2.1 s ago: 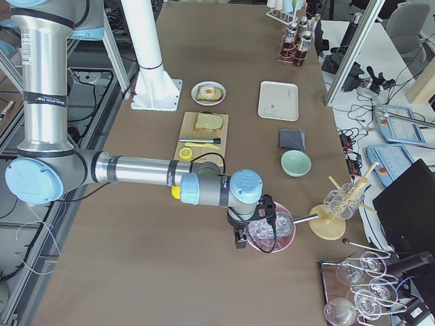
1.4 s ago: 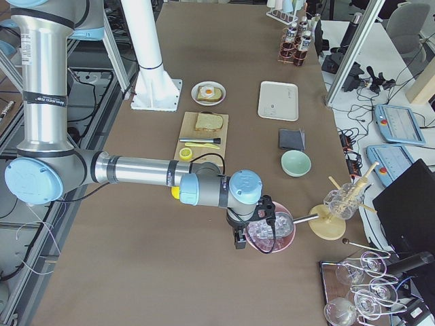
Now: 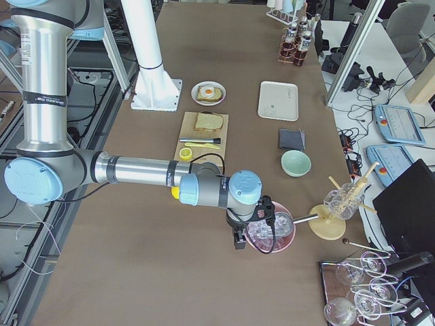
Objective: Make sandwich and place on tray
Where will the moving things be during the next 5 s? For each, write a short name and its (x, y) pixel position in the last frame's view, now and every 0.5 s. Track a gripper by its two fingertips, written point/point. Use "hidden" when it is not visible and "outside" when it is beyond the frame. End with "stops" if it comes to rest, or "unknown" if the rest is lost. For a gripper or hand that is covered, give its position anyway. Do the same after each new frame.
robot's left gripper: outside outside outside outside outside outside (260, 6)/(256, 11) (254, 27)/(252, 32) (242, 48)/(241, 51) (236, 56)/(234, 59) (235, 58)/(234, 61)
robot's right gripper: (233, 219)/(237, 243) (233, 218)/(237, 243) (234, 218)/(238, 242) (235, 217)/(239, 242) (238, 216)/(243, 240) (247, 209)/(254, 232) (251, 183)/(256, 204) (245, 146)/(245, 165) (230, 119)/(228, 136) (215, 115)/(211, 130) (203, 115)/(200, 129)

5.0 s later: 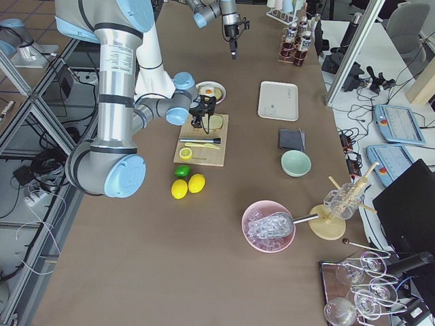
plain bread slice: (209, 122) (209, 122) (209, 122) (210, 121) (211, 120) (212, 114) (212, 100) (212, 87) (209, 88) stops
robot's right gripper: (203, 116)/(200, 129) (201, 122)/(199, 130) (200, 125)/(199, 133) (200, 126)/(199, 131) (201, 126)/(200, 127) (203, 115)/(203, 116) (205, 99)/(205, 100) (204, 89)/(204, 89) (201, 89)/(201, 90) (200, 90)/(200, 91) (204, 87)/(204, 94)

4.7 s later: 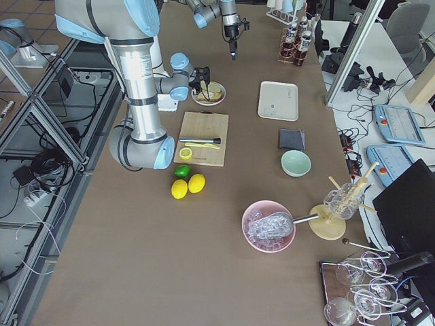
plain bread slice: (209, 89) (209, 89) (209, 89) (209, 89) (209, 89) (209, 89) (209, 89) (209, 89) (209, 89) (209, 89) (221, 87)
round white plate: (209, 94) (209, 94) (209, 94) (209, 94) (209, 94) (209, 94) (209, 94) (209, 94) (208, 94) (208, 94) (220, 93)
bread slice with fried egg: (209, 94) (209, 94) (209, 94) (209, 94) (209, 94) (209, 94) (209, 94) (209, 94) (209, 94) (209, 94) (221, 93)
robot's left gripper: (235, 58)/(233, 62) (235, 59)/(233, 62) (234, 59)/(233, 62) (228, 64)/(226, 68) (220, 72)/(219, 77) (218, 75)/(217, 79) (211, 81)/(210, 83) (207, 84)/(206, 85) (207, 85)/(206, 86) (207, 86)/(207, 87) (218, 81)/(217, 81)
robot's right gripper: (200, 90)/(200, 91) (210, 86)/(210, 98) (235, 101)/(233, 116) (264, 134)/(267, 150) (269, 170)/(275, 191) (258, 192)/(266, 217) (256, 196)/(264, 221) (256, 197)/(264, 222) (255, 199)/(263, 224) (252, 207)/(259, 232) (247, 217)/(252, 243)

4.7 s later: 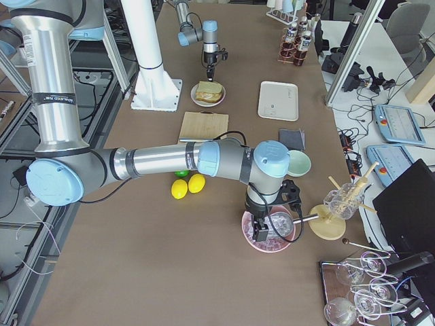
plain bread slice: (209, 89) (230, 86) (252, 84) (269, 83) (273, 89) (278, 94) stops
round white plate: (208, 94) (229, 92) (250, 89) (267, 88) (272, 93) (277, 98) stops
bread slice with fried egg: (209, 94) (230, 92) (251, 89) (268, 89) (272, 94) (277, 99) stops
robot's left gripper: (210, 85)/(210, 86) (225, 77)/(225, 77) (248, 76)/(248, 76) (270, 79)/(270, 79) (277, 85)/(277, 85) (277, 85)/(276, 88) (276, 71)/(275, 76) (266, 43)/(264, 47) (260, 17)/(256, 21) outside outside
robot's right gripper: (250, 212)/(256, 237) (246, 221)/(250, 247) (246, 229)/(249, 255) (246, 229)/(249, 255) (245, 229)/(248, 256) (244, 230)/(247, 256) (244, 230)/(247, 256) (242, 231)/(244, 257) (237, 235)/(240, 261) (236, 237)/(239, 263) (238, 232)/(241, 258)

